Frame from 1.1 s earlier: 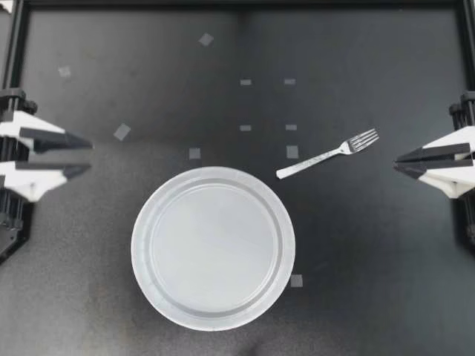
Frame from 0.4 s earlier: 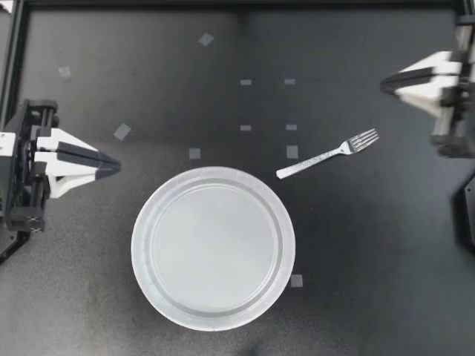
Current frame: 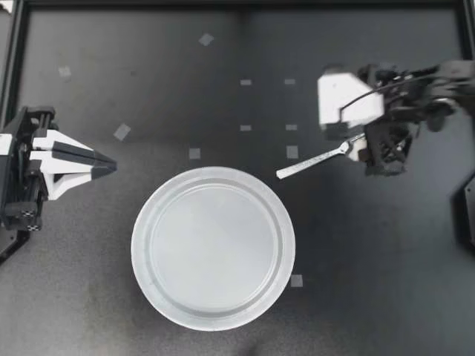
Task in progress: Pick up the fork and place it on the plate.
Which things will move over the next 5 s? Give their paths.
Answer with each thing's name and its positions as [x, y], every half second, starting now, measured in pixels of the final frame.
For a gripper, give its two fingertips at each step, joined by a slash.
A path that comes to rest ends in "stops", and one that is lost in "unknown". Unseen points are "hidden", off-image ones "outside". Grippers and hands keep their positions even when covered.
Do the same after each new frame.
silver fork: [331, 154] [331, 154] [331, 154] [332, 155] [332, 159] [298, 146] [257, 129] [215, 112] [184, 93] [172, 84] [164, 78]
robot's left gripper: [111, 165]/[110, 167] [110, 159]/[109, 178] [110, 161]/[108, 179] [103, 160]/[101, 179] [102, 161]/[100, 179] [103, 159]/[101, 179] [100, 107]/[100, 126] [124, 143]/[121, 141] [153, 141]/[143, 129] [148, 143]/[133, 129] [144, 140]/[137, 133]
robot's right gripper: [351, 154]/[349, 114] [335, 166]/[332, 132] [332, 171]/[330, 139] [332, 169]/[331, 146] [332, 165]/[332, 154] [323, 146]/[323, 146] [267, 146]/[267, 146] [225, 92]/[225, 92] [188, 96]/[188, 96] [165, 88]/[165, 88] [163, 69]/[163, 69]

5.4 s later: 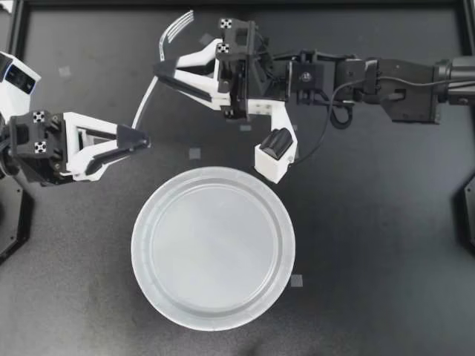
silver fork: [158, 73] [156, 100] [146, 158] [139, 200] [133, 218] [133, 222] [129, 231] stops
robot's left gripper: [141, 138]/[139, 136] [133, 140]/[130, 138] [99, 204]/[101, 208] [86, 233]/[87, 238] [74, 242]/[75, 248] [83, 242]/[85, 254] [84, 239]/[89, 258] [120, 218]/[116, 243] [106, 184]/[101, 211] [113, 187]/[108, 213] [112, 187]/[107, 213]
robot's right gripper: [163, 69]/[163, 69] [166, 82]/[166, 40] [210, 74]/[224, 15] [236, 76]/[257, 15] [233, 77]/[254, 19] [234, 78]/[254, 19] [233, 80]/[253, 22] [232, 101]/[246, 41] [241, 169]/[249, 111] [239, 172]/[248, 116] [238, 175]/[246, 119]

